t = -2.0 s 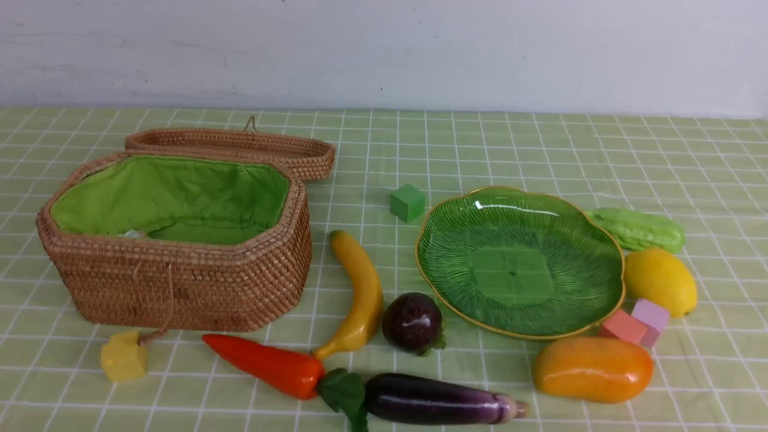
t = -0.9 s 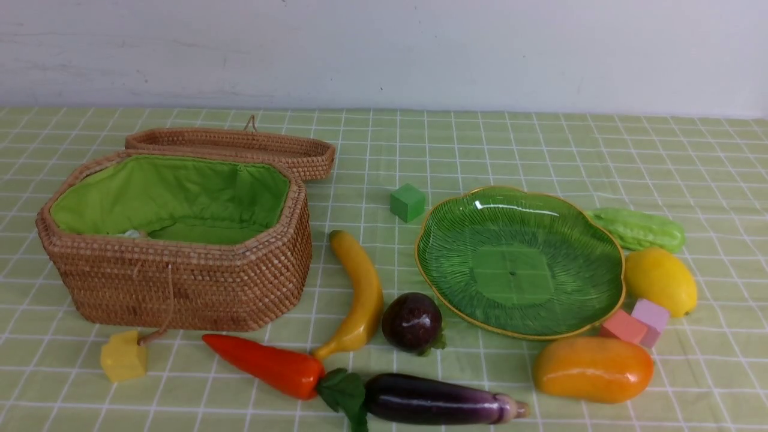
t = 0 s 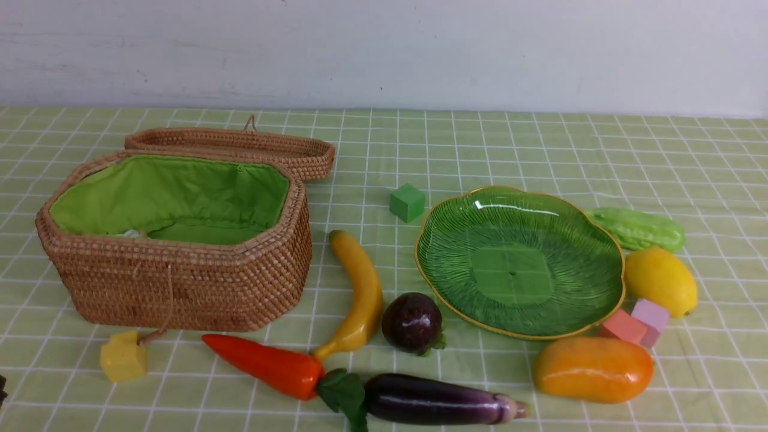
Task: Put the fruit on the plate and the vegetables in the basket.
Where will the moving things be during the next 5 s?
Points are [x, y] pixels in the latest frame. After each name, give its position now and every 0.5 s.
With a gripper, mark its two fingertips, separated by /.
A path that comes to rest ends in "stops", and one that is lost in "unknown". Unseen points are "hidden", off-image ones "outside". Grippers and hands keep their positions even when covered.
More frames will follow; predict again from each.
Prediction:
orange carrot with green leaves: [288, 373] [288, 373] [288, 373] [288, 373] [288, 373] [288, 373] [284, 379] [270, 374] [268, 366] [256, 325] [210, 221]
robot's left gripper: outside outside [153, 349]/[153, 349] [203, 408]/[205, 411] [279, 347]/[280, 408] [295, 348]/[289, 406] [293, 363]/[288, 402] [278, 359]/[272, 399] [269, 357]/[266, 401] [254, 293]/[265, 338] [175, 155]/[191, 194]

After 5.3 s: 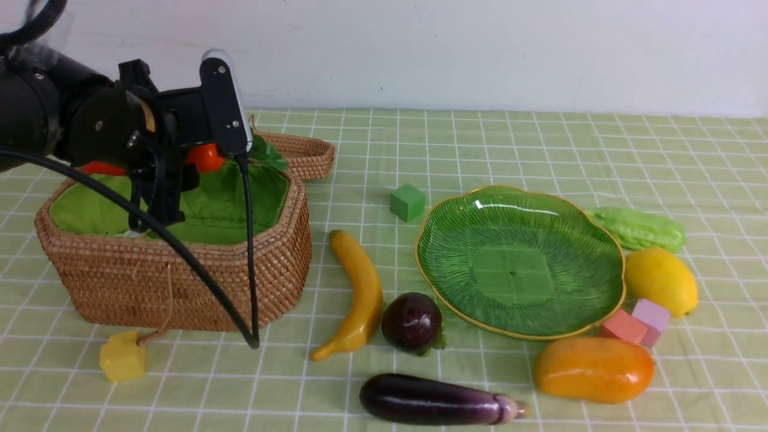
orange carrot with green leaves: [182, 158] [193, 185] [203, 212] [211, 234] [211, 234] [211, 234] [211, 234] [211, 234] hidden hidden hidden
yellow banana: [359, 296] [359, 296] [359, 296] [359, 296] [358, 296] [363, 289] [393, 255] [471, 214] [529, 214] [544, 236] [517, 280]
robot's left gripper: [184, 140]/[193, 177] [177, 142]/[190, 187] [217, 170]/[239, 182] [378, 294]/[388, 296] [352, 276]/[394, 279] [346, 298]/[384, 302] [353, 286]/[382, 291] [461, 211]/[486, 232] [528, 236]/[541, 262] [536, 229]/[550, 256] [527, 232]/[547, 269]

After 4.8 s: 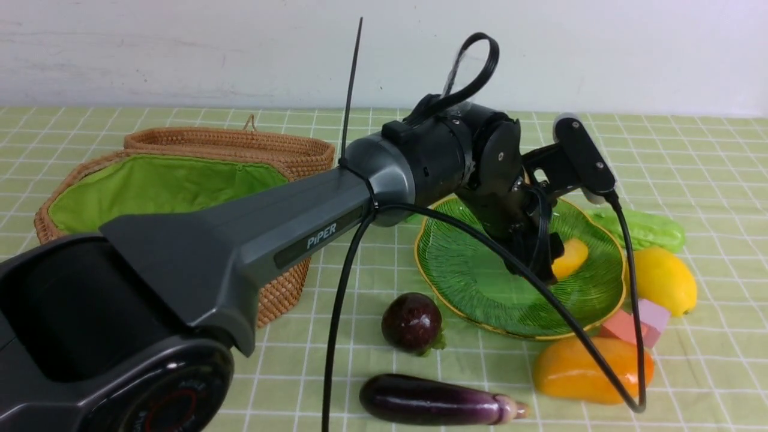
yellow banana: [535, 257] [518, 286] stops
purple eggplant: [439, 401] [439, 401] [439, 401] [439, 404] [438, 410] [410, 359] [278, 213] [170, 187] hidden hidden hidden
robot's left gripper: [533, 225]/[552, 262] [493, 217]/[500, 224] [378, 403]/[378, 403] [426, 378]/outside [419, 405]/outside [410, 366]/[417, 411] [222, 198]/[244, 237] [143, 193]/[163, 225] [148, 175]/[172, 213] [182, 163]/[214, 187] [386, 279]/[387, 280]

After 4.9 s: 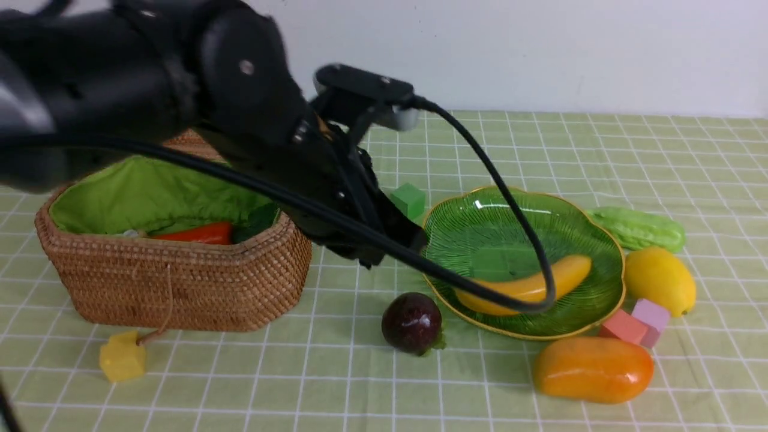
dark purple mangosteen: [413, 323] [413, 323] [413, 323] [404, 321] [391, 291] [481, 204] [504, 230] [540, 245] [561, 238] stops
robot's left gripper: [374, 247]/[374, 247] [399, 295]/[438, 314] [396, 310]/[445, 337] [393, 316]/[438, 343] [359, 274]/[406, 306] [471, 192]/[513, 221] [476, 206]/[518, 235] [476, 175]/[519, 203] [393, 97]/[393, 97] [181, 304]/[181, 304] [160, 293]/[160, 293]
robot's right gripper: outside outside outside outside outside outside outside outside outside [694, 332]/[707, 324] [612, 375]/[620, 320]

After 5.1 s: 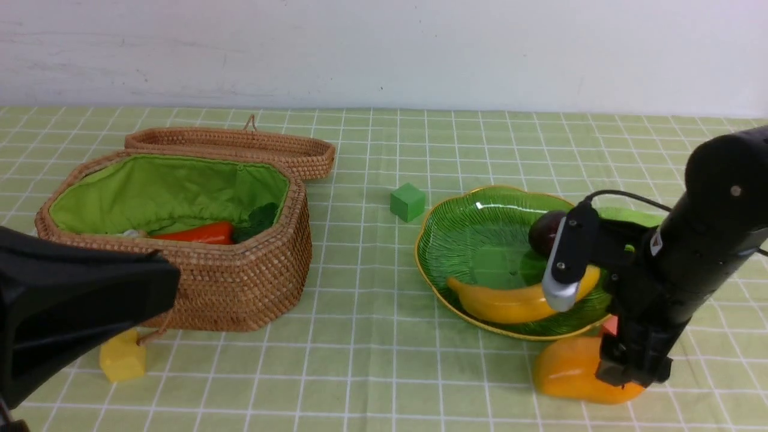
orange mango: [593, 368] [595, 368] [592, 380] [592, 388] [571, 350] [533, 284] [496, 219] [483, 201] [486, 214] [490, 227] [488, 227]
robot's left gripper: [164, 284]/[164, 284] [165, 283]/[165, 283] [165, 283]/[165, 283] [165, 283]/[165, 283] [165, 282]/[165, 283] [165, 280]/[165, 280] [158, 321]/[158, 321] [156, 331]/[156, 331] [159, 334]/[160, 335] [194, 345]/[194, 346] [191, 364]/[192, 366]
robot's right gripper: [607, 377]/[615, 315] [603, 386]/[605, 330] [592, 409]/[598, 356] outside/[593, 385] outside/[596, 398] [501, 213]/[544, 187] [447, 211]/[487, 191] [464, 220]/[512, 200] [626, 160]/[648, 153] [642, 239]/[699, 228] [645, 259]/[701, 249]

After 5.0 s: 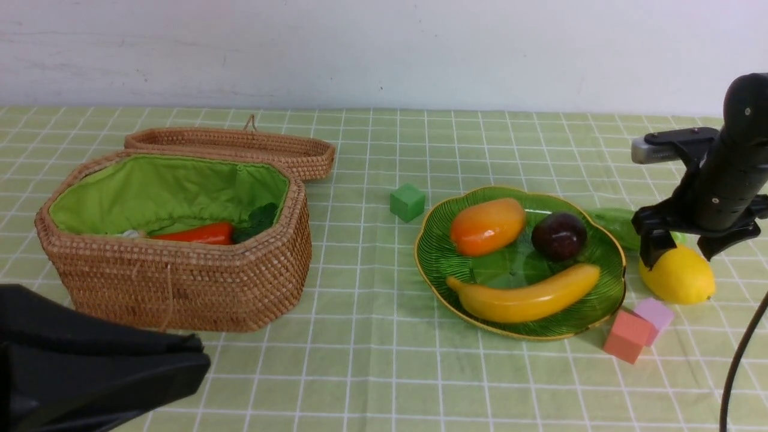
yellow lemon: [677, 275] [679, 274] [678, 286] [683, 269] [658, 195] [520, 223] [511, 259] stops
robot's left gripper: [191, 364]/[192, 366] [190, 372]/[190, 374] [189, 374]/[190, 377] [188, 375]/[190, 378] [184, 348]/[186, 351] [165, 309]/[166, 312] [164, 309]/[166, 312] [164, 308]/[167, 312] [164, 308]/[167, 312] [166, 310]/[168, 313] [177, 321]/[180, 324]
robot's right gripper: [645, 259]/[701, 249] [644, 269]/[697, 259] [637, 298]/[684, 292] [645, 294]/[694, 291] [583, 181]/[632, 178] [480, 225]/[524, 215] [486, 221]/[536, 207] [596, 161]/[612, 152] [743, 165]/[743, 165] [668, 222]/[680, 214] [647, 233]/[671, 193]

